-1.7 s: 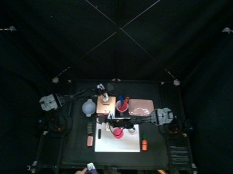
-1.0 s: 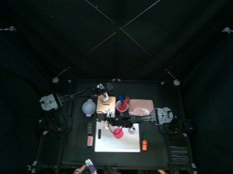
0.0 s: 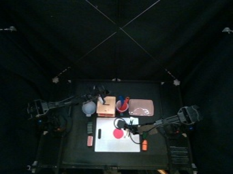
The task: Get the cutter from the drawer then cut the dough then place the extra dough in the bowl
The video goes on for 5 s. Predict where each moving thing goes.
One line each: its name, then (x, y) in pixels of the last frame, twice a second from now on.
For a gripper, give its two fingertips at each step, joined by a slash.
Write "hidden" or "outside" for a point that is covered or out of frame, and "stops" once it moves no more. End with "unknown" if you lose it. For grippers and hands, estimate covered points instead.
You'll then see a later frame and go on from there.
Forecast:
metal dough cutter: hidden hidden (132, 130) (130, 131) (129, 132) (123, 133) (119, 133) stops
robot's left gripper: (110, 90)/(112, 93) (109, 109)/(110, 112) (106, 120)/(106, 124) (106, 123)/(105, 127) (105, 121)/(105, 125) (102, 119)/(102, 123) (101, 119)/(101, 122) stops
robot's right gripper: (122, 127)/(122, 126) (128, 130)/(129, 127) (130, 132)/(132, 124) (129, 131)/(131, 124) (129, 130)/(129, 126) (120, 133)/(121, 130) (116, 135)/(117, 132) stops

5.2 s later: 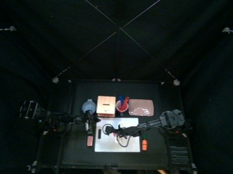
robot's left gripper: (100, 118)/(100, 122) (101, 119)/(101, 123) (103, 120)/(103, 124) (104, 123)/(103, 129) (108, 123)/(107, 132) (109, 123)/(108, 132) (109, 123)/(108, 132) (111, 129)/(109, 137) (114, 129)/(112, 138) (115, 127)/(114, 135) (116, 128)/(115, 136)
robot's right gripper: (116, 135)/(116, 130) (115, 135)/(116, 128) (117, 134)/(117, 127) (121, 135)/(121, 128) (122, 137)/(121, 130) (126, 141)/(123, 134) (131, 136)/(129, 129) (122, 140)/(121, 133) (122, 138)/(121, 131) stops

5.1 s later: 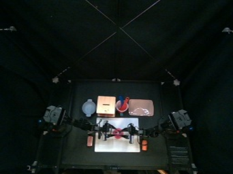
robot's left gripper: (116, 128)/(115, 136) (116, 128)/(115, 136) (116, 128)/(115, 136) (116, 130)/(115, 136) (115, 131)/(115, 136) (115, 132)/(114, 137) (115, 133)/(114, 138) (114, 134)/(113, 139) stops
robot's right gripper: (120, 138)/(120, 131) (119, 137)/(119, 131) (119, 137)/(119, 131) (119, 136)/(119, 131) (119, 136)/(119, 133) (121, 138)/(121, 135) stops

